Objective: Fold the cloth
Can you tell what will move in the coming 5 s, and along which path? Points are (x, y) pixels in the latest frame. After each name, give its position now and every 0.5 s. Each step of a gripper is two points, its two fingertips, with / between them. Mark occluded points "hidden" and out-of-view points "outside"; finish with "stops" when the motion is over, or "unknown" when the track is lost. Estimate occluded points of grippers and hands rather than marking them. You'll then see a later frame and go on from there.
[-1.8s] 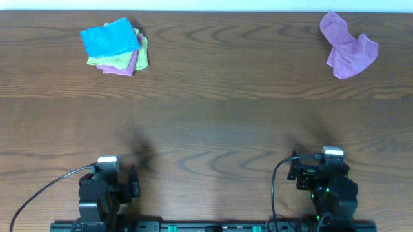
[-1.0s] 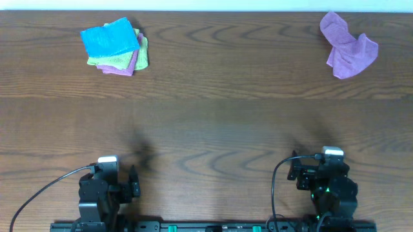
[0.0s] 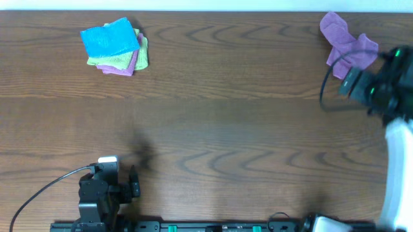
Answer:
purple cloth: (348, 48) (348, 48) (348, 48) (347, 47) (341, 46) (323, 53) (268, 76) (237, 89) (242, 85) (247, 82) (250, 80)
robot's right gripper: (346, 78)/(380, 94) (352, 50)/(381, 65) (338, 51)/(363, 65) (333, 57)/(355, 69) (340, 64)/(340, 64) (325, 51)/(325, 51) (281, 76)/(281, 76) (215, 98)/(215, 98) (246, 71)/(266, 63) (267, 62)/(304, 59) (286, 74)/(311, 85)

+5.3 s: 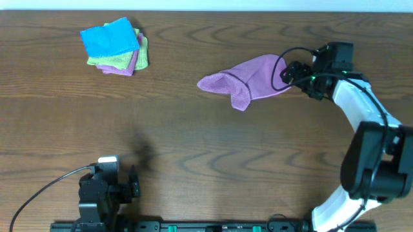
purple cloth: (250, 80) (249, 80) (247, 80) (248, 83) (253, 93) (259, 103) (261, 107) stops
robot's left gripper: (100, 169)/(133, 168) (100, 169)/(133, 167) (100, 169)/(133, 168) (100, 169)/(133, 167) (107, 161)/(139, 162) (137, 148)/(162, 152) (154, 125)/(175, 118) (181, 126)/(196, 109) (217, 132)/(233, 114) (238, 148)/(254, 129) (244, 154)/(261, 136)
robot's right gripper: (281, 74)/(302, 86) (279, 75)/(294, 88) (280, 78)/(283, 82) (284, 74)/(284, 74) (293, 82)/(293, 82) (297, 84)/(297, 84) stops

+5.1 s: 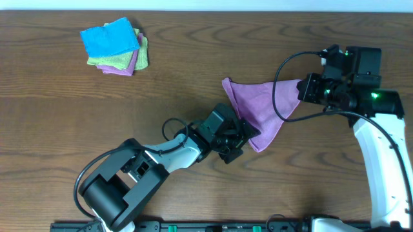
purple cloth: (261, 107) (261, 101) (261, 95) (261, 90) (254, 70) (243, 52) (234, 42) (237, 44) (232, 62) (227, 85) (225, 103)
robot's left gripper: (244, 154)/(261, 135) (249, 150)/(265, 132) (261, 145)/(261, 144) (240, 99)/(240, 99) (220, 39)/(221, 39) (206, 24)/(207, 24) (196, 19)/(196, 18) (189, 17)/(189, 17) (190, 60)/(190, 60) (186, 102)/(186, 102) (189, 130)/(189, 130)
robot's right gripper: (298, 85)/(298, 85) (298, 84)/(298, 84) (298, 85)/(298, 85) (296, 77)/(296, 77) (295, 58)/(295, 58) (294, 37)/(294, 37) (289, 28)/(289, 28) (293, 13)/(293, 13) (281, 62)/(281, 62) (271, 93)/(271, 93) (270, 132)/(270, 132)

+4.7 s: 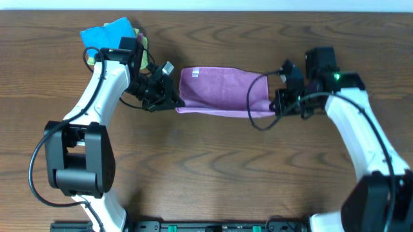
purple cloth: (225, 92) (225, 110) (226, 110) (226, 102) (226, 98) (225, 96) (225, 95) (225, 95) (225, 95) (226, 91) (226, 90)
robot's left gripper: (184, 107)/(184, 106) (188, 143)/(189, 143) (192, 129)/(192, 129) (189, 97)/(189, 97) (188, 85)/(189, 84) (187, 79)/(188, 79) (188, 78)/(188, 78) (185, 81)/(188, 79) (170, 82)/(180, 73) (171, 65)/(181, 56) (173, 63)/(184, 55)
robot's right gripper: (271, 108)/(271, 108) (270, 146)/(270, 146) (272, 129)/(272, 129) (275, 105)/(275, 105) (272, 97)/(272, 97) (271, 92)/(271, 92) (269, 85)/(269, 85) (267, 86)/(274, 87) (265, 92)/(280, 94) (271, 86)/(288, 90) (267, 79)/(280, 82)

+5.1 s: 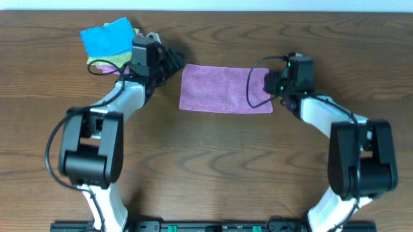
purple cloth: (226, 90) (226, 90) (226, 90) (226, 90) (226, 90) (226, 90) (226, 90) (226, 90) (226, 89) (223, 80) (223, 87)
robot's left gripper: (174, 62)/(185, 55) (176, 59)/(186, 50) (178, 65)/(187, 56) (188, 69)/(197, 61) (189, 71)/(197, 64) (187, 72)/(196, 65) (188, 76)/(197, 71) (189, 76)/(195, 74) (191, 75)/(191, 75) (190, 55)/(190, 55) (188, 70)/(189, 69)
robot's right gripper: (266, 76)/(279, 80) (274, 60)/(286, 64) (274, 65)/(285, 70) (270, 69)/(280, 73) (267, 70)/(277, 74) (261, 70)/(271, 74) (255, 72)/(265, 76) (253, 73)/(262, 76) (258, 72)/(258, 72) (259, 65)/(259, 65) (261, 71)/(261, 71)

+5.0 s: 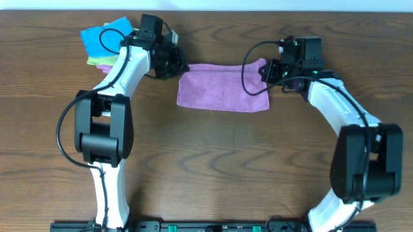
purple cloth: (223, 87) (223, 97) stops
robot's left gripper: (188, 70)/(189, 69) (184, 84)/(185, 84) (182, 89)/(183, 89) (183, 82)/(183, 81) (164, 84)/(188, 79) (165, 72)/(169, 71) (189, 75)/(190, 75) (191, 81)/(191, 81) (190, 90)/(191, 90) stops
robot's right gripper: (261, 71)/(261, 71) (263, 93)/(263, 93) (261, 88)/(261, 88) (258, 88)/(271, 89) (259, 98)/(272, 99) (260, 95)/(272, 97) (264, 106)/(277, 112) (260, 112)/(272, 119) (261, 108)/(274, 117) (262, 101)/(275, 111) (258, 100)/(270, 110)

